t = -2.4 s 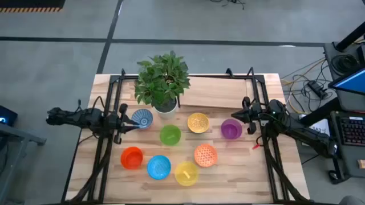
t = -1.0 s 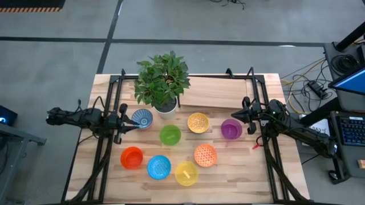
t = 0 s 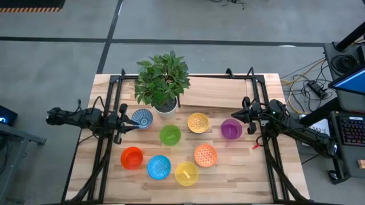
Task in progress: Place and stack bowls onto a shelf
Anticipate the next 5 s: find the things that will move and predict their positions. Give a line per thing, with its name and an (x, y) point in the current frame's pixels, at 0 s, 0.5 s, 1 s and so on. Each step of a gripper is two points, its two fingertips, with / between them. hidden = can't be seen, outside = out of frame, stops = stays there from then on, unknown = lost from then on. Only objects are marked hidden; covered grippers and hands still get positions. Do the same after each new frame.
robot's left gripper: (139, 125)/(139, 127) (139, 125)/(139, 127) (139, 125)/(139, 127) (139, 125)/(139, 127) (139, 125)/(139, 127) (139, 125)/(139, 126) (126, 113)/(126, 115) (128, 101)/(129, 102) stops
robot's right gripper: (230, 116)/(230, 116) (230, 116)/(230, 116) (230, 116)/(230, 116) (230, 116)/(230, 116) (230, 116)/(230, 116) (231, 113)/(231, 113) (226, 112)/(225, 112) (215, 119)/(215, 118) (210, 121)/(210, 120) (206, 118)/(206, 118) (194, 117)/(194, 117)

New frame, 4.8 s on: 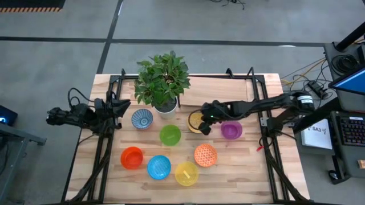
yellow patterned bowl: (198, 123) (198, 123) (198, 123) (198, 123) (198, 123) (195, 123) (191, 122) (194, 104) (196, 92) stops
robot's right gripper: (199, 118)/(199, 118) (199, 117)/(199, 117) (198, 114)/(199, 113) (202, 117)/(208, 113) (203, 121)/(209, 118) (202, 121)/(203, 120) (196, 117)/(196, 117) (203, 95)/(203, 95) (202, 88)/(202, 88) (202, 87)/(202, 87) (201, 84)/(205, 83)

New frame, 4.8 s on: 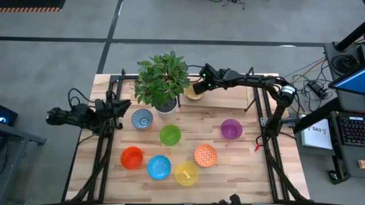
robot's left gripper: (130, 101)/(131, 102) (131, 101)/(131, 103) (136, 107)/(137, 108) (137, 105)/(137, 107) (140, 104)/(140, 105) stops
robot's right gripper: (201, 86)/(204, 85) (204, 87)/(209, 84) (212, 122)/(216, 117) (220, 132)/(223, 128) (222, 135)/(226, 130) (226, 136)/(230, 131) (226, 135)/(229, 130) (226, 135)/(229, 131) (223, 133)/(226, 129) (219, 137)/(223, 132) (221, 137)/(222, 135)

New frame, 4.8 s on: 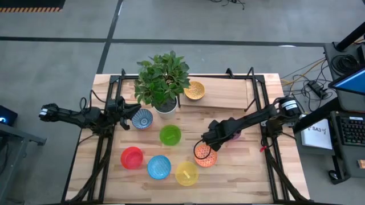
purple bowl: (230, 130) (228, 129) (228, 129) (226, 128) (224, 128) (217, 125) (213, 118) (223, 95) (228, 91) stops
robot's right gripper: (219, 137)/(223, 133) (221, 138)/(221, 138) (212, 136)/(213, 135) (214, 134)/(217, 130) (215, 136)/(218, 132) (213, 136)/(213, 136) (209, 125)/(209, 125) (219, 102)/(219, 102) (223, 97)/(223, 97) (221, 98)/(223, 94) (212, 104)/(215, 99)

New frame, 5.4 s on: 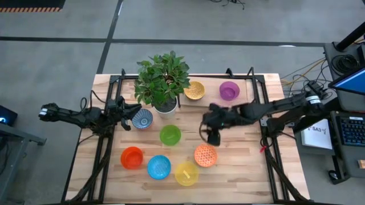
green bowl: (170, 135) (170, 135) (170, 135) (173, 135) (188, 122) (211, 100) hidden hidden hidden (230, 89) (230, 90)
robot's right gripper: (200, 131)/(200, 125) (182, 144)/(181, 137) (176, 144)/(174, 139) (176, 143)/(176, 143) (186, 141)/(186, 141) (208, 113)/(208, 113) (224, 93)/(224, 93) (223, 94)/(223, 94) (222, 95)/(224, 92) (218, 90)/(220, 88) (217, 89)/(217, 89)

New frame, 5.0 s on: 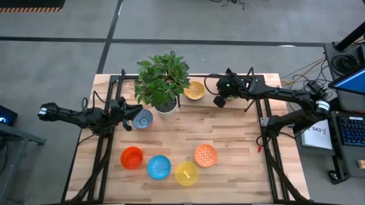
orange patterned bowl: (205, 155) (205, 155) (205, 155) (205, 155) (205, 155) (205, 155) (205, 155) (201, 150) (199, 113) (199, 89) (198, 88)
robot's left gripper: (142, 106)/(143, 107) (142, 106)/(143, 107) (142, 106)/(143, 107) (142, 105)/(142, 106) (135, 97)/(135, 98) stops
robot's right gripper: (217, 89)/(217, 89) (218, 91)/(218, 91) (211, 106)/(211, 106) (206, 135)/(206, 134) (207, 145)/(207, 144) (205, 149)/(206, 142) (205, 145)/(205, 144) (202, 139)/(202, 139) (203, 101)/(203, 101) (208, 82)/(208, 82) (204, 82)/(204, 82)

